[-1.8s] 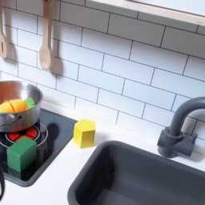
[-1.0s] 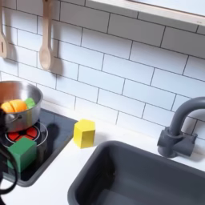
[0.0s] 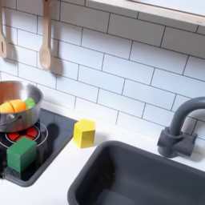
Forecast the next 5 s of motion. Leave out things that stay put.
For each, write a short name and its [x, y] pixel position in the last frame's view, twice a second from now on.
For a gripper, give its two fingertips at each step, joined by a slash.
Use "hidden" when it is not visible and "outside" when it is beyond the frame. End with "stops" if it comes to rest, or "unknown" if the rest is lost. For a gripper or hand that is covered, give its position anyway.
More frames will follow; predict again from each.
gripper: outside outside outside outside outside outside outside outside outside/[4, 99] outside/[13, 101] [3, 96]/[17, 106]

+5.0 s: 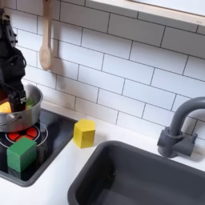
orange toy carrot: [15, 107] [15, 108] [15, 108] [14, 108] [12, 99] [10, 83] [20, 78] [44, 102] [68, 125] [86, 144] [100, 160]
gripper: [3, 96]/[17, 106] [4, 105]/[18, 115] [5, 110]/[15, 118] [5, 112]/[15, 119] [4, 100]/[14, 107] [2, 82]/[13, 90] [14, 78]/[25, 86] [36, 94]/[49, 103] [60, 123]/[74, 133] [82, 153]/[97, 165] [95, 165]/[111, 178]

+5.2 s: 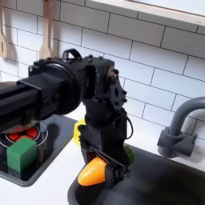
orange toy carrot: [105, 167] [106, 167] [117, 182] [124, 191] [129, 196] [126, 193] [129, 196] [128, 196] [127, 195] [129, 197] [128, 196]
gripper: [96, 166]/[111, 179] [100, 166]/[114, 178] [84, 159]/[102, 175] [71, 144]/[89, 160] [69, 122]/[88, 138] [72, 113]/[89, 128] [71, 111]/[87, 126] [72, 116]/[87, 130] [75, 119]/[89, 133] [77, 122]/[91, 135] [78, 126]/[90, 137]

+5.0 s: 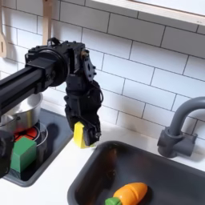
yellow pentagonal block: [85, 134] [85, 135] [82, 130] [66, 116] [45, 102] [18, 90] [5, 86] [0, 91] [3, 105] [4, 106] [3, 110]
gripper: [78, 126]/[90, 137] [80, 127]/[91, 137] [75, 122]/[88, 131] [63, 108]/[77, 117] [40, 94]/[55, 104] [13, 82]/[29, 92] outside/[15, 86] outside/[7, 87] outside/[5, 90] outside/[6, 90] outside/[1, 93]

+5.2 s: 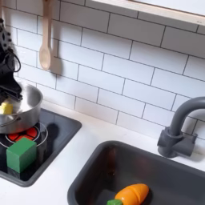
yellow pentagonal block: [3, 111] [2, 113] [1, 115] [1, 114] [1, 114] [1, 114] [1, 114] [1, 114] hidden hidden hidden
gripper: outside outside outside outside outside [19, 97]/[19, 97] [30, 112]/[30, 112] [23, 117]/[26, 119] [12, 123]/[33, 134] [9, 127]/[33, 140] [10, 133]/[33, 145]

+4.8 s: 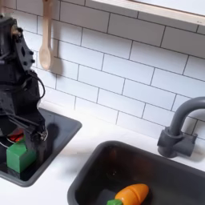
green block: [22, 155] [22, 155] [22, 155] [22, 155] [22, 156] [19, 151] [15, 142] [14, 124] [18, 113] [25, 110] [32, 108]
gripper: [10, 130]/[33, 143] [8, 138]/[30, 150] [9, 143]/[31, 155] [15, 147]/[35, 159] [20, 153]/[31, 159] [20, 151]/[31, 157] [15, 137]/[27, 144] [16, 121]/[28, 127] [16, 103]/[29, 109] [26, 97]/[38, 103] [33, 105]/[46, 110]

